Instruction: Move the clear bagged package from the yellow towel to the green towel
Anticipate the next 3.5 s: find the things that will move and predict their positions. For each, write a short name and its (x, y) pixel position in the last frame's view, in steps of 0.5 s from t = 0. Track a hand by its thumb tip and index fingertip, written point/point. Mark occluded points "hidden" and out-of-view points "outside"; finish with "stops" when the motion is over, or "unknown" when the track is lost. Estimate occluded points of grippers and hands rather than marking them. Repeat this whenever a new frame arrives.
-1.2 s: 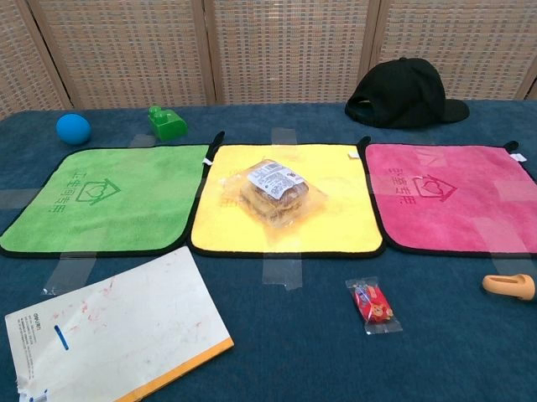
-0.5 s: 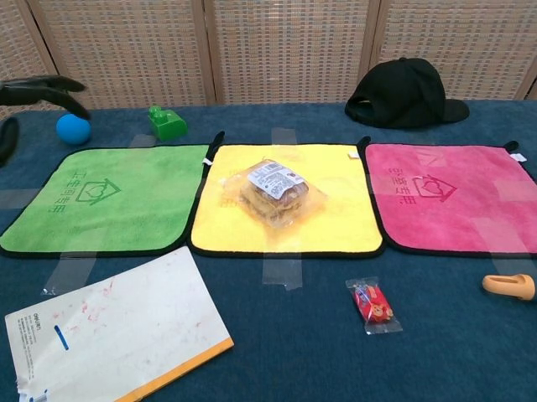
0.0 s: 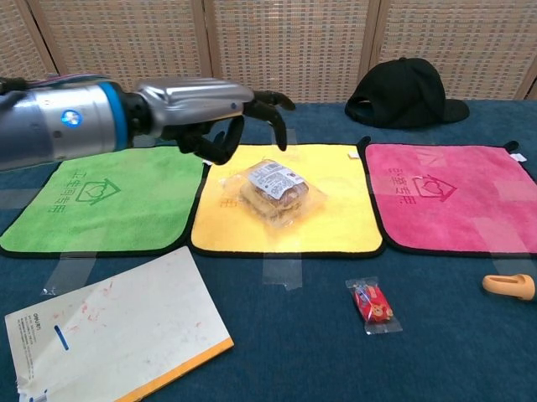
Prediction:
clear bagged pastry package: (274, 193) (274, 193) (274, 193) (226, 189) (180, 187) (139, 186) (112, 187) (110, 188)
five-fingered robot hand: (238, 120)/(283, 149) (292, 162)/(318, 185) (296, 184)/(310, 210) (243, 174)/(249, 205) (190, 173)/(196, 202) (147, 171)/(154, 199) (115, 165)/(136, 186) (107, 158)/(145, 168)

